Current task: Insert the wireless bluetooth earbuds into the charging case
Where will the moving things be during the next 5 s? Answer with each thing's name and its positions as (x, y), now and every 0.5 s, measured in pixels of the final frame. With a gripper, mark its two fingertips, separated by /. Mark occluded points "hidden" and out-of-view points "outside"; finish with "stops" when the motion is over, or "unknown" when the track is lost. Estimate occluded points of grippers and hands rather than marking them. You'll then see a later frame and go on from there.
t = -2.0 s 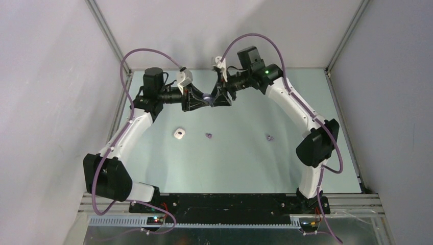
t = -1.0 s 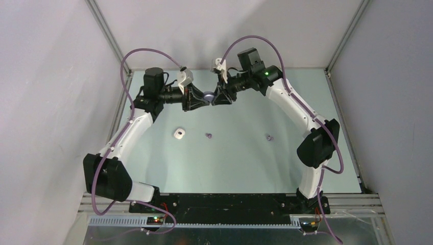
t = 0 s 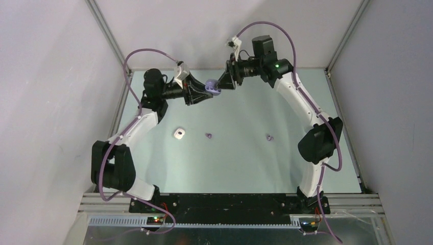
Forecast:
lavender charging case: (212, 87) (213, 85) (211, 84) (199, 84) (182, 89) (175, 93) (173, 95) (178, 95) (200, 95) (214, 89) (214, 87)
robot's left gripper: (213, 91)/(213, 95) (215, 89)/(215, 93) (211, 88)/(212, 91) (200, 89)/(202, 91) (181, 94)/(184, 95) (175, 98)/(178, 99) (174, 100)/(177, 101) (177, 100)/(179, 101) (203, 99)/(205, 101) (214, 93)/(216, 96) (216, 92)/(216, 96)
robot's right gripper: (216, 87)/(218, 82) (226, 72)/(229, 69) (258, 109)/(260, 106) (244, 132)/(245, 131) (215, 125)/(217, 125) (209, 134)/(212, 133) (209, 134)/(210, 134) (215, 123)/(215, 123) (227, 89)/(227, 89) (224, 81)/(224, 81) (220, 81)/(220, 81)

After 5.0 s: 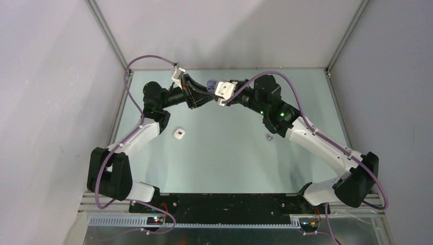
purple earbud: hidden hidden hidden hidden hidden (212, 89) (208, 89) (205, 89) stops
robot's left gripper: (216, 92)/(216, 96) (215, 92)/(216, 95) (215, 92)/(216, 95) (215, 92)/(216, 95) (215, 93)/(216, 96) (215, 92)/(216, 96) (210, 90)/(211, 93) (207, 93)/(208, 96) stops
robot's right gripper: (220, 81)/(220, 81) (220, 84)/(220, 84) (220, 84)/(220, 84) (220, 85)/(220, 85) (218, 90)/(218, 89) (232, 99)/(233, 92) (264, 136)/(264, 136) (265, 141)/(265, 141) (267, 140)/(267, 140) (268, 140)/(268, 139) (270, 137)/(270, 137)

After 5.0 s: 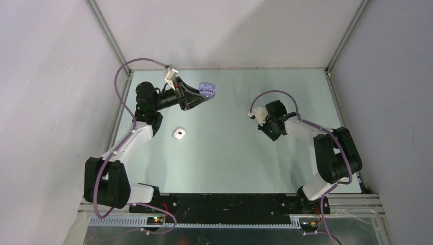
lavender charging case: (207, 90) (207, 90) (208, 92) (207, 94) (207, 95) (207, 95) (207, 95) (208, 96) stops
purple earbud: (204, 91) (205, 92) (205, 93) (205, 95) (204, 95) (204, 95) (204, 95) (205, 97) (204, 100) stops
robot's left gripper: (206, 94)/(208, 97) (206, 95)/(208, 97) (207, 96)/(208, 98) (206, 98)/(208, 101) (206, 99)/(207, 102) (206, 99)/(207, 102) (206, 99)/(208, 101) (206, 101)/(208, 103) stops
robot's right gripper: (270, 137)/(271, 136) (269, 131)/(269, 131) (271, 136)/(271, 134) (271, 139)/(271, 136) (272, 136)/(271, 132) (271, 129)/(271, 129) (264, 115)/(264, 115) (265, 132)/(265, 129) (268, 134)/(268, 132) (268, 132)/(268, 129) (268, 123)/(268, 123)

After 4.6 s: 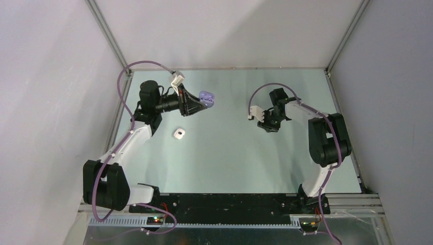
lavender charging case: (206, 99) (207, 99) (211, 96) (214, 98) (214, 100) stops
purple earbud: (204, 100) (204, 101) (209, 98) (211, 100) stops
purple earbud: hidden (267, 123) (240, 106) (221, 99) (214, 100) stops
robot's left gripper: (205, 103)/(207, 106) (205, 103)/(207, 106) (208, 102)/(209, 105) (213, 102)/(214, 106) stops
robot's right gripper: (267, 131)/(268, 127) (268, 123)/(268, 123) (247, 97)/(247, 97) (221, 98)/(221, 98) (216, 100)/(216, 100) (216, 102)/(216, 102) (215, 99)/(215, 99) (215, 100)/(215, 100) stops

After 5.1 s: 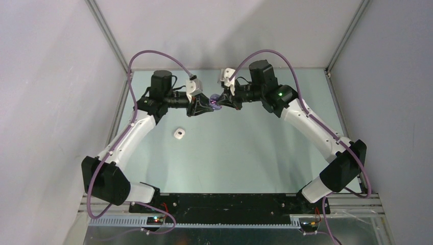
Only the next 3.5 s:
lavender charging case: (215, 102) (215, 102) (217, 103) (217, 102) (217, 103) (219, 119) (219, 132) (215, 133)
robot's left gripper: (214, 104)/(214, 109) (214, 104)/(214, 109) (214, 105)/(215, 110) (215, 104)/(215, 109) (216, 99)/(217, 103) (217, 123)/(219, 124) (216, 135)/(218, 136) (209, 134)/(216, 136)
robot's right gripper: (216, 102)/(216, 102) (216, 103)/(216, 103) (215, 106)/(216, 98) (221, 107)/(224, 87) (225, 118)/(228, 99) (262, 126)/(277, 115) (263, 131)/(278, 121) (260, 127)/(274, 118)

